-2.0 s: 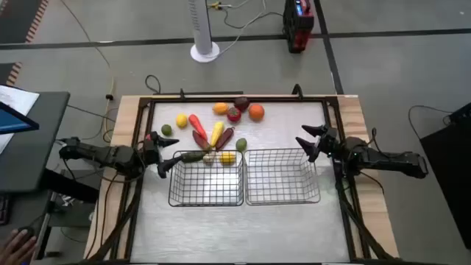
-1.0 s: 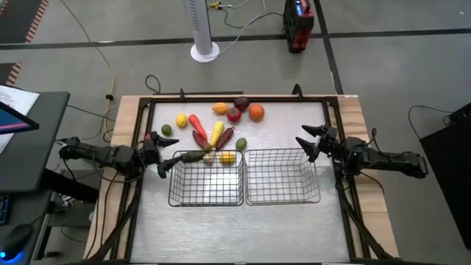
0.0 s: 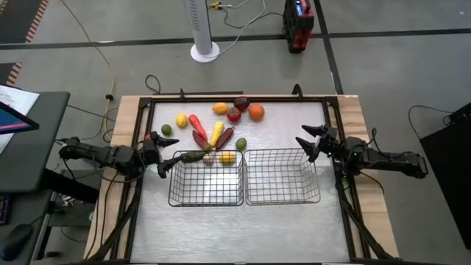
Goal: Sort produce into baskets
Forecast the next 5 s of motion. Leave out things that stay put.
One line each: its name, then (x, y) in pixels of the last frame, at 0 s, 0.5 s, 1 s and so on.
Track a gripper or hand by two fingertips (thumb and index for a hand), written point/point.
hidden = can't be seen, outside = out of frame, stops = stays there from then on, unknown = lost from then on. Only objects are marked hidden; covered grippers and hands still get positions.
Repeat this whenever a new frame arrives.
robot's left gripper: (180, 142)/(184, 157) (180, 142)/(184, 157) (178, 138)/(181, 153) (178, 137)/(182, 153) (178, 137)/(181, 151) (173, 131)/(179, 141) (170, 125)/(177, 135) (176, 120)/(182, 127) (185, 113)/(191, 120) (178, 114)/(189, 123) (176, 113)/(189, 121)
robot's right gripper: (296, 138)/(302, 127) (296, 138)/(302, 127) (296, 138)/(302, 127) (296, 137)/(302, 126) (302, 131)/(305, 122) (299, 136)/(301, 127) (297, 134)/(299, 125) (286, 119)/(291, 108) (266, 118)/(271, 106) stops

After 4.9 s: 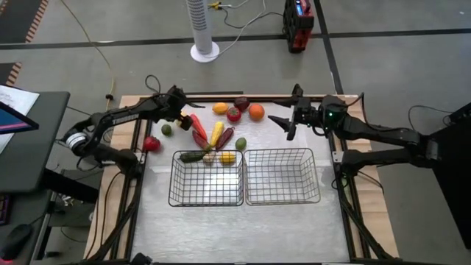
yellow lemon: (182, 120) (182, 120) (184, 125) (194, 147) (197, 166) (219, 180) (208, 191) stops
robot's left gripper: (175, 111)/(188, 120) (176, 114)/(185, 122) (182, 114)/(188, 119) (193, 151)/(193, 161) (194, 156)/(194, 171) (169, 120)/(179, 134) (159, 123)/(168, 132) (156, 119)/(165, 127) (164, 126)/(172, 134) (160, 128)/(168, 137) (161, 131)/(166, 137)

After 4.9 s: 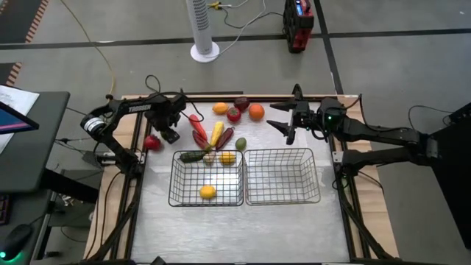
dark green lime: hidden hidden hidden (201, 176) (200, 179) (200, 183) (199, 186) stops
orange carrot: (197, 126) (197, 126) (197, 126) (197, 126) (197, 126) (197, 126) (197, 126) (198, 127) (198, 127) (202, 126) (212, 120)
robot's left gripper: (159, 131)/(165, 138) (165, 128)/(169, 133) (194, 135)/(195, 140) (196, 151)/(196, 163) (189, 125)/(192, 138) (187, 118)/(188, 129) (193, 114)/(191, 125) (197, 115)/(191, 125) (196, 114)/(190, 124) (195, 116)/(189, 123) (198, 111)/(197, 117)

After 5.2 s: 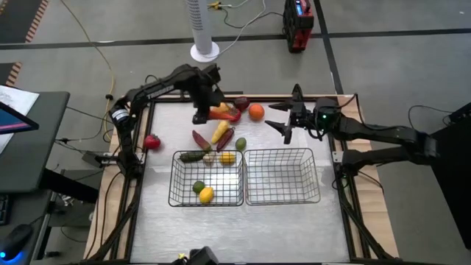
orange carrot: (219, 116) (238, 125) (248, 125) (255, 123) (258, 125) (261, 127) (271, 159) (262, 180) (260, 185) stops
human hand: outside outside outside outside outside outside outside (191, 264)/(184, 255) (196, 253)/(190, 239) (200, 250)/(196, 235) outside
robot's left gripper: (210, 114)/(209, 119) (237, 126)/(235, 131) (248, 121)/(246, 127) (254, 121)/(252, 127) (254, 119)/(252, 125) (250, 111)/(247, 125) (230, 102)/(229, 117) (219, 97)/(221, 110) (217, 97)/(220, 108) (217, 102)/(219, 113) (218, 105)/(219, 112)
robot's right gripper: (265, 122)/(268, 107) (253, 126)/(257, 110) (255, 131)/(259, 114) (256, 129)/(259, 117) (257, 125)/(258, 121) (262, 127)/(263, 123) (271, 160)/(270, 155) (269, 153)/(268, 137) (267, 145)/(267, 129) stops

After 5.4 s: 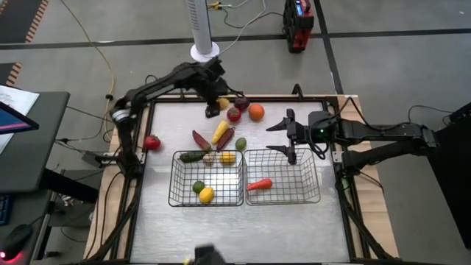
yellow-orange mango: (221, 103) (216, 163) (214, 170) stops
yellow corn cob: (219, 132) (219, 132) (219, 132) (219, 132) (218, 132) (217, 132) (218, 135) (239, 142) (256, 161) (266, 168) (277, 177)
robot's left gripper: (219, 103)/(220, 111) (213, 159)/(211, 170) (207, 147)/(206, 164) (216, 115)/(222, 127) (220, 120)/(227, 131) (218, 121)/(224, 131) (221, 124)/(223, 126) (242, 129)/(242, 132) (264, 157)/(263, 161) (261, 147)/(261, 161) (232, 134)/(232, 147)
robot's right gripper: (267, 146)/(267, 130) (267, 146)/(267, 130) (266, 145)/(266, 129) (266, 145)/(267, 129) (266, 144)/(266, 128) (266, 145)/(266, 129) (266, 145)/(266, 129) (266, 145)/(266, 129) (273, 139)/(275, 123) (275, 137)/(277, 121) (271, 140)/(273, 124)

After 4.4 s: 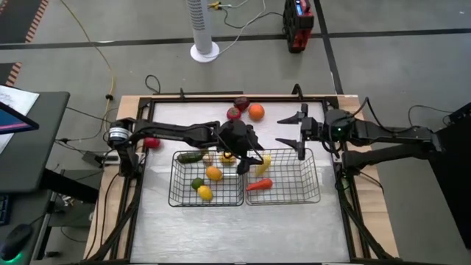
yellow corn cob: (263, 165) (277, 178) (280, 174) stops
red pomegranate: (152, 141) (152, 141) (152, 141) (152, 141) hidden (151, 142) (151, 141) (152, 138) (154, 134) (183, 132) (211, 131)
robot's left gripper: (264, 150)/(264, 162) (241, 137)/(241, 150) (184, 131)/(188, 143) (159, 132)/(164, 144) (150, 135)/(156, 144) (148, 133)/(156, 144) (149, 133)/(157, 145) (147, 136)/(152, 149) (150, 134)/(154, 144) (177, 118)/(183, 128) (212, 130)/(216, 143)

